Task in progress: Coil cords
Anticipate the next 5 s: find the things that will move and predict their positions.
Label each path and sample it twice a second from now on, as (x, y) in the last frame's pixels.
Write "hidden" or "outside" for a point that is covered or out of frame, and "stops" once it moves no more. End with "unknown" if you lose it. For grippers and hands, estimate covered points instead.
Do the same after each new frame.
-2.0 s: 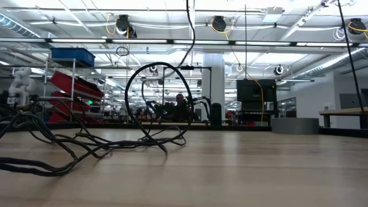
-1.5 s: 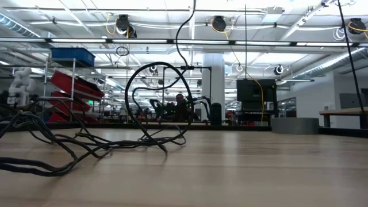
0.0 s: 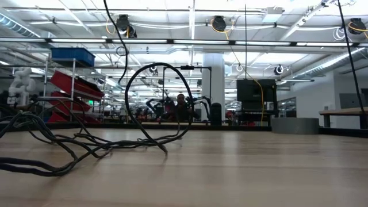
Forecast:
long black cord: (110, 117) (112, 116) (111, 115) (114, 117) (121, 119) (125, 119) (128, 118) (134, 118) (143, 119) (148, 118) (148, 118)

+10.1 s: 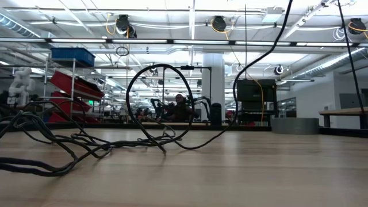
long black cord: (146, 118) (147, 118) (147, 118) (148, 118) (148, 118) (142, 118) (133, 118) (129, 118) (127, 118) stops

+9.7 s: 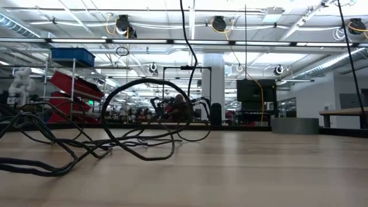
long black cord: (120, 122) (119, 121) (118, 119) (120, 120) (121, 123) (125, 121) (122, 116) (124, 115) (125, 114) (119, 118) (113, 122)

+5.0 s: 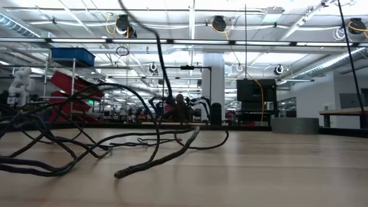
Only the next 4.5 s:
long black cord: (113, 122) (115, 126) (124, 124) (124, 125) (124, 125) (124, 125) (118, 122) (113, 109) (114, 71) (98, 69)

